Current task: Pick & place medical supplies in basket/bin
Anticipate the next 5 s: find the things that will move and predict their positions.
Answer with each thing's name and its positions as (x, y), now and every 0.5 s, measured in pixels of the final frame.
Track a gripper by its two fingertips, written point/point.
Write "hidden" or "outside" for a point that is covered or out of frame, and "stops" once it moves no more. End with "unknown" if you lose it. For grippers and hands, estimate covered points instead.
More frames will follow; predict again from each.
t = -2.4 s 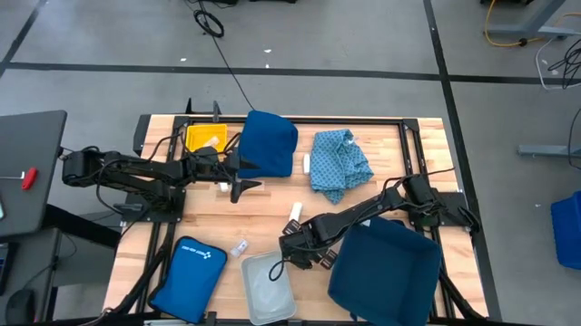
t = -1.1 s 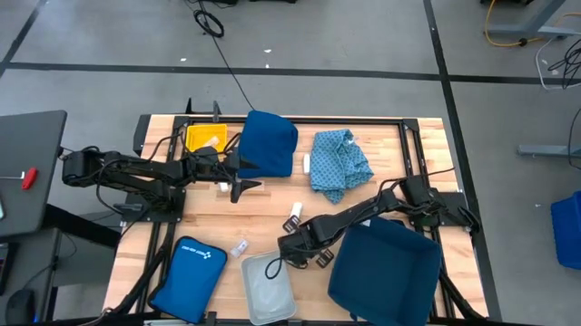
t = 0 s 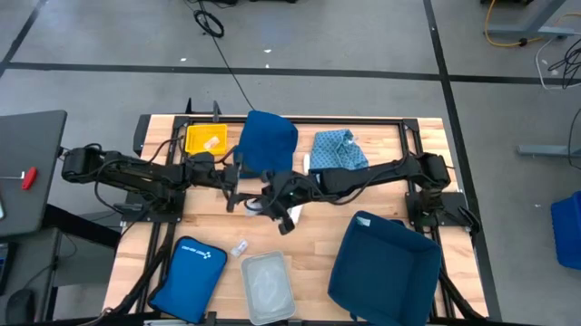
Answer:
small clear bottle with white cap: (253, 206) (253, 184) (254, 183) (241, 185) (253, 168) (261, 166) (262, 167) (262, 167) (262, 166) (261, 163) (256, 158)
robot's left gripper: (264, 178)/(262, 196) (265, 180)/(261, 196) (263, 176)/(260, 193) (255, 172)/(253, 190) (244, 168)/(243, 185) (255, 158)/(254, 175) (266, 157)/(266, 176) (270, 158)/(270, 172) (270, 158)/(270, 168) (270, 159)/(271, 168) (265, 154)/(266, 163)
robot's right gripper: (255, 211)/(252, 203) (256, 190)/(255, 181) (254, 190)/(253, 181) (244, 191)/(242, 182) (250, 177)/(248, 167) (260, 172)/(259, 164) (260, 173)/(259, 165) (260, 174)/(259, 166) (260, 174)/(259, 165) (262, 179)/(262, 162) (280, 179)/(280, 167)

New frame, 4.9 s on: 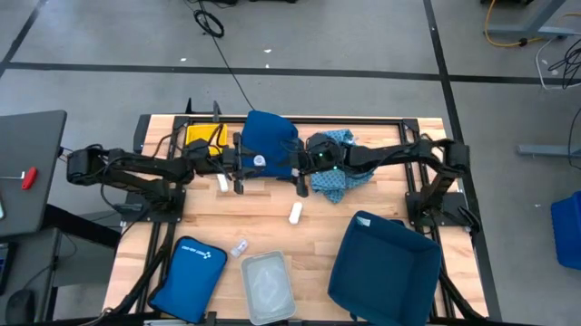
small clear bottle with white cap: (260, 161) (241, 144) hidden hidden hidden hidden hidden (221, 146) stops
robot's left gripper: (266, 155)/(267, 165) (248, 138)/(252, 146) (224, 131)/(230, 135) (216, 137)/(223, 141) (216, 137)/(224, 142) (222, 130)/(233, 138) (242, 140)/(249, 151) (253, 173)/(250, 188) (246, 201)/(243, 215) (240, 216)/(239, 228) (237, 231)/(237, 244)
robot's right gripper: (276, 179)/(275, 166) (295, 182)/(295, 171) (295, 182)/(295, 171) (295, 182)/(294, 171) (295, 182)/(294, 171) (295, 184)/(293, 173) (295, 186)/(293, 175) (292, 190)/(289, 179) (291, 198)/(288, 187) (295, 200)/(292, 189) (299, 199)/(297, 187)

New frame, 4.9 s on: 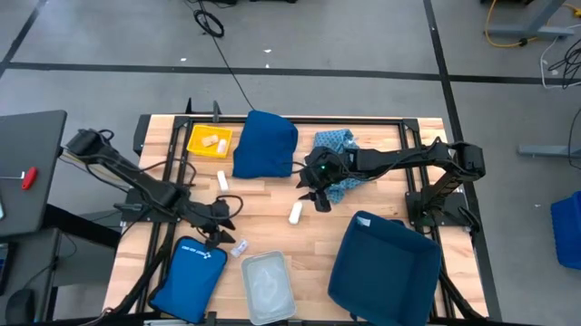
small clear bottle with white cap: (240, 247) (240, 247) (240, 247) hidden hidden hidden (261, 248) (255, 207) (248, 166) (232, 147) (219, 136)
robot's left gripper: (235, 229)/(235, 242) (237, 229)/(239, 245) (239, 234)/(241, 249) (237, 235)/(240, 247) (238, 235)/(239, 243) (258, 226)/(258, 236) (268, 242)/(264, 253) (259, 204)/(258, 214) (252, 155)/(256, 163) (226, 133)/(234, 137) (214, 130)/(222, 132)

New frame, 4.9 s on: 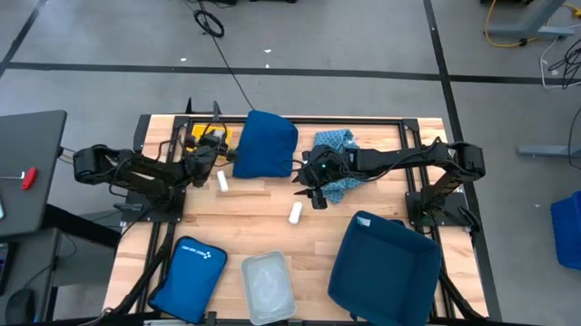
white gauze roll: (295, 213) (295, 213) (295, 213) (295, 213) hidden hidden hidden hidden hidden (273, 228) (269, 261)
robot's left gripper: (216, 130)/(224, 133) (212, 129)/(219, 132) (207, 127)/(223, 132) (227, 125)/(241, 134) (240, 133)/(251, 146) (241, 135)/(252, 148) stops
robot's right gripper: (295, 194)/(293, 183) (295, 194)/(293, 183) (295, 194)/(293, 183) (300, 199)/(296, 188) (300, 209)/(296, 198) (299, 215)/(291, 203) (301, 218)/(291, 207) (292, 217)/(290, 215) (287, 213)/(287, 212) (275, 227)/(275, 226) (272, 263)/(272, 262)

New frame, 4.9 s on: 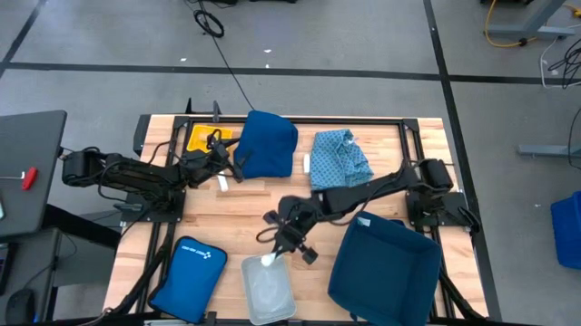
white gauze roll: (270, 258) (269, 271) (268, 271) (268, 275) stops
robot's left gripper: (241, 139)/(252, 153) (241, 139)/(252, 153) (242, 141)/(253, 155) (242, 141)/(253, 155) (245, 145)/(255, 159) (247, 153)/(256, 166) (237, 166)/(243, 181) (221, 177)/(219, 194) (229, 175)/(217, 186) (229, 173)/(218, 183) (226, 178)/(215, 186)
robot's right gripper: (272, 257)/(272, 256) (271, 271)/(271, 270) (273, 274)/(267, 267) (274, 275)/(266, 264) (267, 229)/(265, 218) (282, 204)/(282, 193) (291, 202)/(289, 191) (292, 204)/(289, 194) (292, 206)/(289, 196) stops

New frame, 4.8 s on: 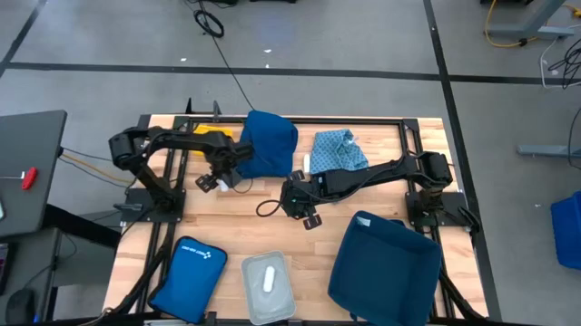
white gauze roll: (222, 181) (224, 181) (231, 185) (241, 185) (257, 168) (255, 163) (249, 167) (242, 195) (244, 231) (251, 257) (252, 273)
robot's left gripper: (227, 177)/(216, 186) (225, 179)/(220, 183) (222, 181)/(220, 183) (240, 189)/(239, 191) (260, 166)/(260, 168) (271, 146)/(271, 149) (252, 163)/(252, 166) (248, 195)/(247, 197) (248, 230)/(247, 232) (254, 256)/(253, 258) (255, 272)/(253, 274)
robot's right gripper: (294, 209)/(290, 198) (294, 209)/(290, 198) (294, 209)/(290, 199) (294, 211)/(289, 201) (294, 214)/(290, 204) (294, 217)/(290, 207) (295, 218)/(290, 208) (296, 218)/(291, 208) (302, 217)/(298, 207) (304, 207)/(300, 197) (306, 207)/(302, 197)

